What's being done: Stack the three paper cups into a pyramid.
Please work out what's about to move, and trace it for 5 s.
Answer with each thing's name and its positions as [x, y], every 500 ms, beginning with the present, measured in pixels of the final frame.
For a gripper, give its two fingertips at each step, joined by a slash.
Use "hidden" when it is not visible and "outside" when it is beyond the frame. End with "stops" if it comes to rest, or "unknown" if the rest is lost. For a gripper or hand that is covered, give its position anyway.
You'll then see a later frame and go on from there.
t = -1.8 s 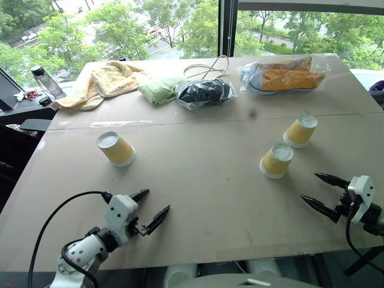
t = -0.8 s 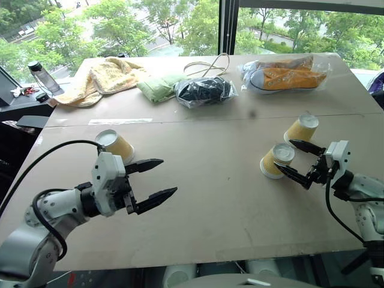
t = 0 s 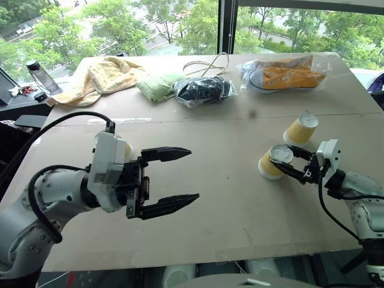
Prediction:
yellow paper cup: [275, 162] [242, 150] [207, 147] [200, 147] stops
yellow paper cup: [300, 131] [300, 131] [300, 131] [300, 131] [300, 131] [300, 130] [282, 129] [244, 143] [227, 146] stops
left gripper: [192, 152]/[200, 195] [174, 155]/[182, 194] [146, 152]/[160, 181] [155, 144]/[168, 173] [173, 135]/[183, 165] [187, 131]/[194, 164] [181, 135]/[189, 167] [166, 144]/[177, 172] [161, 146]/[173, 172] [151, 137]/[169, 162] [119, 132]/[147, 146]
right gripper: [283, 145]/[269, 159] [250, 134]/[237, 149] [209, 127]/[197, 150] [243, 122]/[226, 141] [295, 117]/[273, 128] [313, 115]/[292, 122] [292, 114]/[274, 123] [251, 126]/[236, 140] [232, 130]/[218, 145] [237, 127]/[223, 146] [252, 122]/[241, 149]

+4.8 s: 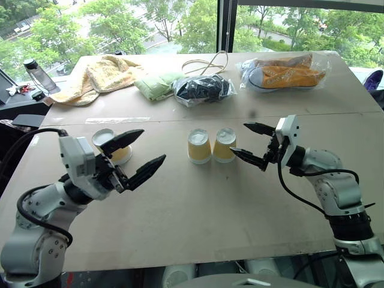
yellow paper cup: [115, 148] [115, 148] [115, 146] [118, 140] [118, 141] [116, 145] [117, 143] [127, 140] [163, 133] [199, 127] [219, 121]
left gripper: [145, 130]/[166, 155] [91, 135]/[124, 138] [81, 139]/[115, 137] [93, 127]/[125, 127] [93, 124]/[126, 125] [94, 126]/[125, 128] [98, 129]/[126, 129] [111, 124]/[133, 124] [155, 115]/[174, 122] [199, 107]/[214, 119] [224, 99]/[236, 115]
right gripper: [243, 124]/[229, 148] [261, 119]/[254, 151] [261, 116]/[255, 150] [263, 118]/[256, 152] [264, 119]/[257, 154] [265, 122]/[258, 156] [266, 121]/[258, 155] [268, 122]/[260, 155] [276, 123]/[265, 155] [283, 124]/[270, 155] [287, 125]/[273, 155]

